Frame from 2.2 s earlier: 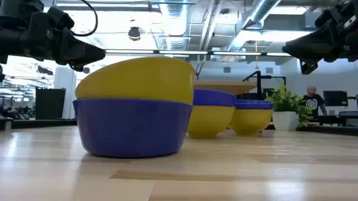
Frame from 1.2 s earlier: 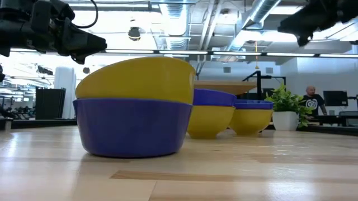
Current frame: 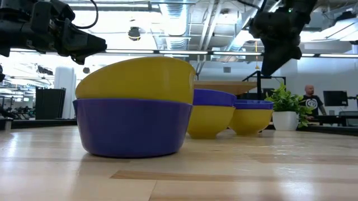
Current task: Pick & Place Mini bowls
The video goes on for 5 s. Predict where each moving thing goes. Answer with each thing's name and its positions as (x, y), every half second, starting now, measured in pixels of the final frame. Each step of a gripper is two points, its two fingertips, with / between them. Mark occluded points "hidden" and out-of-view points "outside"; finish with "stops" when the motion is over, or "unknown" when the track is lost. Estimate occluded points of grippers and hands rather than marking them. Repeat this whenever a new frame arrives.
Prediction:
robot's right gripper: (264, 76)/(266, 78) (274, 86)/(277, 87) (273, 87)/(276, 88) (265, 85)/(273, 88) (261, 87)/(272, 91) (260, 95)/(270, 99) (265, 115)/(275, 116) (256, 104)/(266, 107) (260, 108)/(265, 109) (261, 108)/(264, 109) (262, 108)/(262, 109)

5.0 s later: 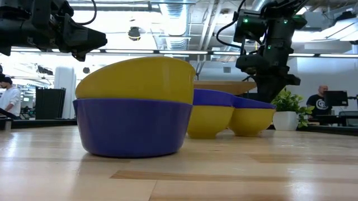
purple mini bowl: (251, 108) (251, 108) (258, 88) (271, 59) (298, 31) (316, 15) hidden hidden hidden hidden hidden
robot's right gripper: (262, 108)/(262, 109) (262, 107)/(262, 107) (261, 91)/(261, 91) (279, 57)/(279, 57) (314, 30)/(314, 30) (320, 23)/(320, 23) outside outside outside outside outside

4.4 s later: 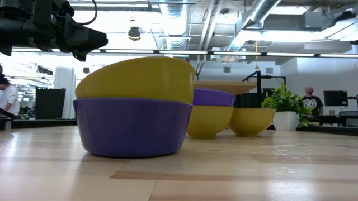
purple mini bowl: hidden hidden hidden (323, 7) (292, 17) (244, 29) (218, 24) (220, 40) (221, 52) (218, 68) (223, 73)
robot's left gripper: (108, 40)/(104, 35) (108, 40)/(104, 35) (108, 40)/(105, 35) (108, 40)/(104, 35) (108, 40)/(105, 35) (110, 49)/(106, 44) (110, 53)/(107, 49) stops
robot's right gripper: outside outside (278, 23)/(278, 23) (322, 18)/(322, 18) (282, 32)/(282, 32) (250, 37)/(250, 37) (223, 29)/(223, 29) (232, 42)/(232, 42) (229, 56)/(229, 56) (228, 66)/(228, 66) (233, 72)/(233, 72)

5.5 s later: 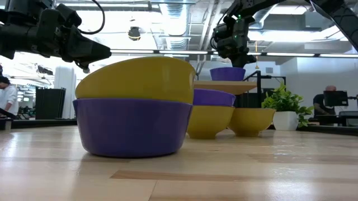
robot's right gripper: (237, 76)/(237, 76) (235, 77)/(235, 77) (232, 76)/(233, 77) (233, 68)/(235, 69) (245, 19)/(246, 22) outside outside outside (225, 31)/(225, 36) (215, 74)/(216, 76) (217, 77)/(218, 80)

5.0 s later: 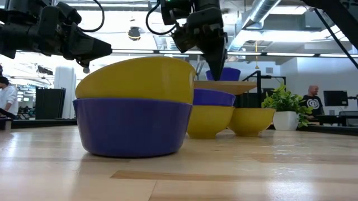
robot's left gripper: (112, 50)/(109, 46) (112, 50)/(109, 46) (112, 50)/(109, 46) (112, 50)/(109, 45) (112, 50)/(109, 45) (112, 49)/(109, 45) (112, 44)/(109, 40) stops
robot's right gripper: (217, 77)/(218, 80) (224, 74)/(224, 76) (209, 72)/(211, 75) (222, 70)/(225, 71) (227, 67)/(230, 68) (267, 74)/(270, 74) (252, 83)/(256, 84) (225, 87)/(230, 90) (222, 88)/(227, 91) (231, 91)/(236, 94) (228, 91)/(234, 94)

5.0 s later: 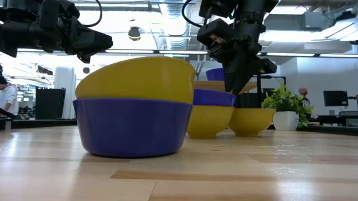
robot's right gripper: (228, 91)/(234, 94) (227, 91)/(232, 94) (227, 97)/(233, 100) (227, 97)/(231, 99) (228, 98)/(232, 100) (227, 98)/(232, 100) (225, 98)/(232, 101) (223, 97)/(230, 101) (223, 102)/(230, 107) (222, 103)/(228, 107) (223, 105)/(225, 106)

